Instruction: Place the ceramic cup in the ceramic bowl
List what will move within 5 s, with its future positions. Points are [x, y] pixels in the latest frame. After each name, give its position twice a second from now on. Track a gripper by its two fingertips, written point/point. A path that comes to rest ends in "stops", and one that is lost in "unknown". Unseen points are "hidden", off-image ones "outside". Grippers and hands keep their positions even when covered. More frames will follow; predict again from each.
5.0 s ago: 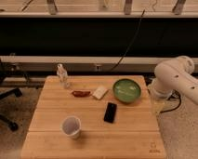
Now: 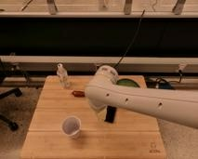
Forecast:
robot's right gripper: [100, 121]/[87, 100] [94, 123]/[81, 102] [89, 124]/[75, 103] [85, 125]/[72, 104] [83, 125]/[70, 105] [83, 126]/[70, 106] [78, 127]/[63, 107] [83, 135]/[68, 114] [86, 141]/[72, 120] [87, 147]/[72, 125] [86, 150]/[71, 129]

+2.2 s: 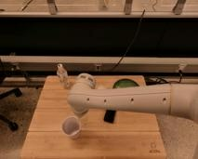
white cup: [71, 127] [71, 127] [71, 127] [71, 127] [71, 127] [71, 127] [74, 126] [79, 122] [84, 119] [90, 115] [95, 111]
robot's right gripper: [83, 126]/[70, 106] [80, 126]/[67, 106] [77, 128]/[62, 108] [84, 137]/[70, 116] [86, 143]/[72, 122] [86, 149]/[71, 127] [86, 151]/[71, 130] [85, 151]/[70, 132] [79, 145]/[74, 139] [86, 136]/[85, 135] [95, 131]/[94, 130]

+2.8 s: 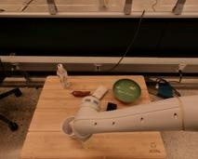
white cup: [71, 127] [77, 124] [82, 120] [88, 116] [93, 113] [98, 109] [104, 105] [109, 102] [115, 98] [120, 94] [125, 90]
robot's right gripper: [86, 150]/[71, 129] [86, 151]/[71, 131] [81, 147]/[72, 136] [82, 139]/[81, 137] [90, 134]/[89, 133] [100, 128]/[99, 127] [107, 123]/[106, 121] [114, 115]/[113, 114] [119, 108]/[118, 107] [123, 101]/[123, 100] [127, 98]/[127, 97]

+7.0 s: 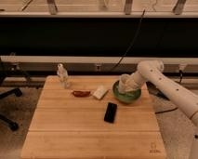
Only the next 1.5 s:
white cup: [125, 84] [126, 86] [126, 87] [127, 88]
robot's right gripper: [126, 94]/[124, 88] [129, 99]/[124, 83] [131, 100]/[125, 82] [134, 97]/[127, 78]

